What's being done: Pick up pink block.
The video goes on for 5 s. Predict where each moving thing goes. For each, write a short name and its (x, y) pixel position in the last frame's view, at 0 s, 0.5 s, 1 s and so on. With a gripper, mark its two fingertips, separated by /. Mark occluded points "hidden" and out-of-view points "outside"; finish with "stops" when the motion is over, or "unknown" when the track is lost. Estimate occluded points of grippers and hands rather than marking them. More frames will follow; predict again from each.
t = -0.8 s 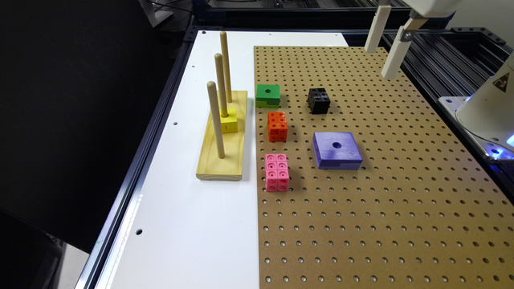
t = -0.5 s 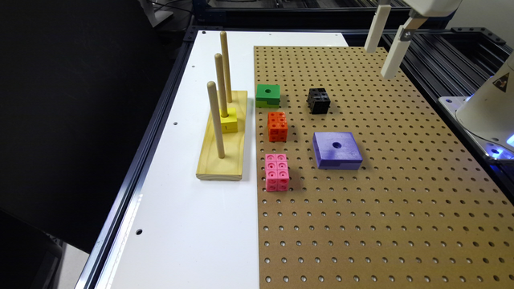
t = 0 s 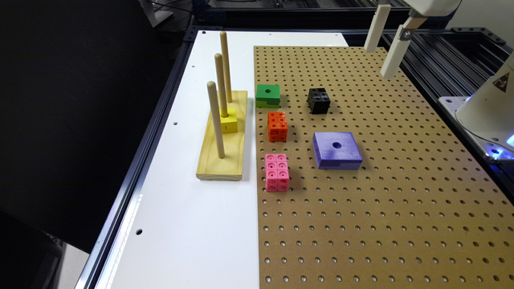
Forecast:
white two-finger gripper: (386, 76)/(369, 51) (379, 78)/(362, 51) (347, 87)/(334, 59) (324, 100)/(313, 70) (312, 116)/(303, 81) (307, 134)/(298, 97) (301, 155)/(293, 119) (295, 165)/(288, 128) (290, 169)/(285, 132) (287, 175)/(282, 139) (283, 176)/(279, 140)

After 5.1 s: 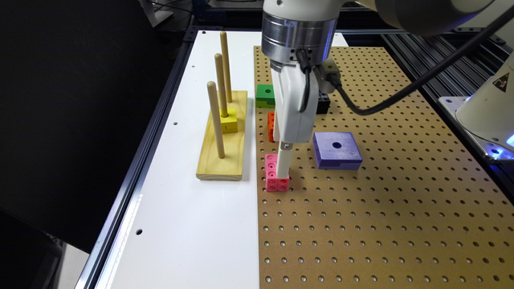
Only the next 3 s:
pink block: (277, 173) (277, 173) (277, 173) (277, 171) (276, 169) (275, 166) (275, 161)
white two-finger gripper: (282, 177)/(278, 140) (273, 190)/(271, 153) (273, 190)/(271, 154) (273, 191)/(271, 158) (273, 192)/(271, 161) (272, 189)/(271, 159) (272, 184)/(271, 153)

